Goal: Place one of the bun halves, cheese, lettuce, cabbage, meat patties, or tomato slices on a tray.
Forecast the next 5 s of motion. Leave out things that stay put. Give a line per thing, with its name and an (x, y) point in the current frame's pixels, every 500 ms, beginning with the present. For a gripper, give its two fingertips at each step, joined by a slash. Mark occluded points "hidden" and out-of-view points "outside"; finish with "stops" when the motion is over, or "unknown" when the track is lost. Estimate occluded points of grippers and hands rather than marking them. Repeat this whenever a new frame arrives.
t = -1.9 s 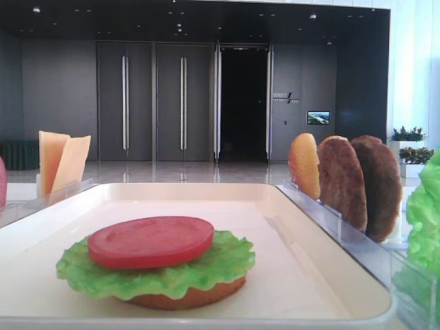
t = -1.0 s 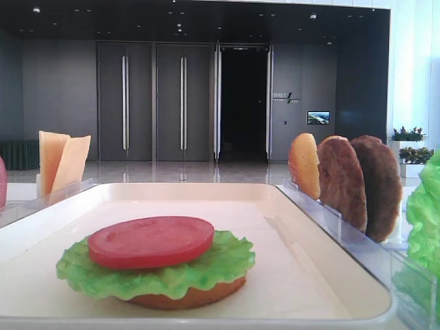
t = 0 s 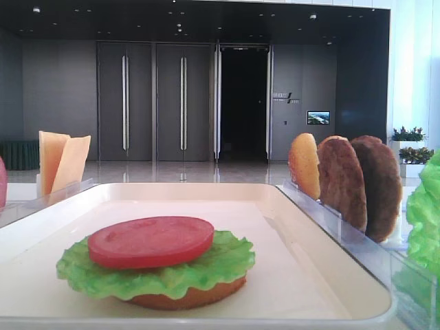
robot's right gripper: outside outside outside outside outside outside (387, 77)/outside (303, 92)/(368, 98) (282, 108)/(346, 113) (267, 108)/(332, 116) (263, 128)/(326, 134)

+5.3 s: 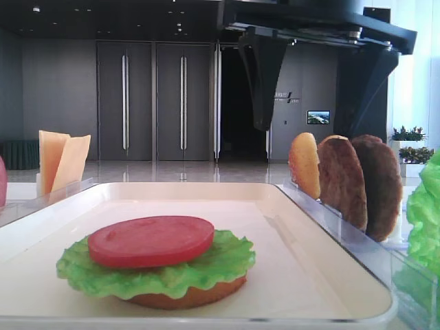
brown meat patty: (342, 188) (342, 188) (342, 188) (341, 188) (339, 190) (339, 191) (335, 179) (315, 144) (306, 95) (332, 63) (349, 42)
robot's right gripper: (272, 134)/(333, 138) (280, 136)/(340, 137) (282, 151)/(342, 151) (288, 170)/(345, 166) (297, 168)/(332, 165) (308, 167)/(327, 165) (314, 165)/(329, 163) (276, 105)/(290, 105) (293, 67)/(306, 67) (334, 32)/(348, 33) (336, 11)/(350, 13)

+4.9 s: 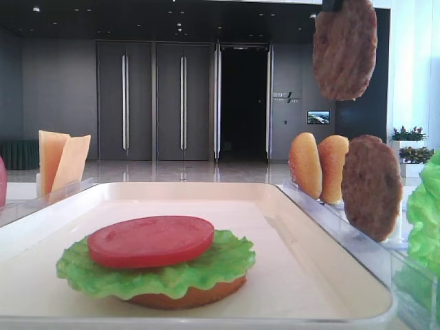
brown meat patty: (344, 47) (362, 27) (402, 1) hidden (439, 10) (279, 26) (192, 69) (145, 129) (139, 137) (116, 157) (127, 169)
robot's right gripper: (333, 11)/(347, 14) outside outside outside outside outside (195, 25)/(210, 42) (150, 72)/(167, 89) (149, 87)/(165, 103) (127, 106)/(143, 122) (138, 119)/(153, 134)

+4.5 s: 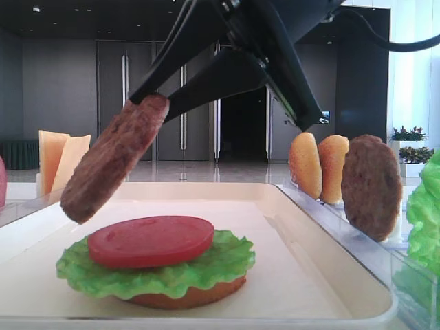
brown meat patty: (115, 157) (127, 170) (135, 179) (132, 177) (122, 183) (115, 198) (115, 197) (119, 194) (132, 190) (148, 188) (154, 198)
red tomato slice: (151, 241) (151, 241) (151, 241) (151, 241) (150, 241) (150, 241) (150, 241) (150, 241) (160, 240) (175, 237) (175, 237)
green lettuce leaf: (155, 264) (155, 264) (155, 264) (155, 264) (156, 264) (156, 265) (156, 265) (156, 264) (167, 261) (182, 258) (182, 258)
golden bun half: (179, 283) (179, 283) (179, 283) (179, 283) (179, 283) (179, 283) (179, 283) (179, 283) (188, 280) (202, 277) (202, 277)
robot's right gripper: (127, 106)/(143, 122) (139, 120)/(154, 135) (146, 127)/(161, 141) (140, 123)/(156, 138) (134, 136)/(150, 151) (126, 141)/(143, 156) (127, 141)/(143, 156) (130, 137)/(146, 152) (157, 138)/(171, 151) (160, 139)/(174, 152) (160, 139)/(180, 159)

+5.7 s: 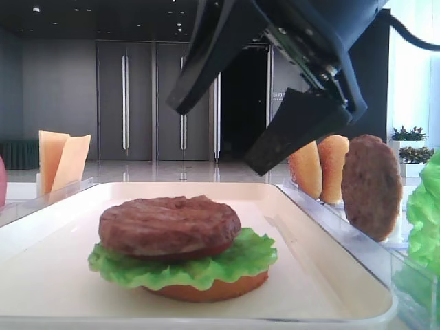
robot's right gripper: (185, 124)/(243, 166) (327, 68)/(379, 88) outside outside stops

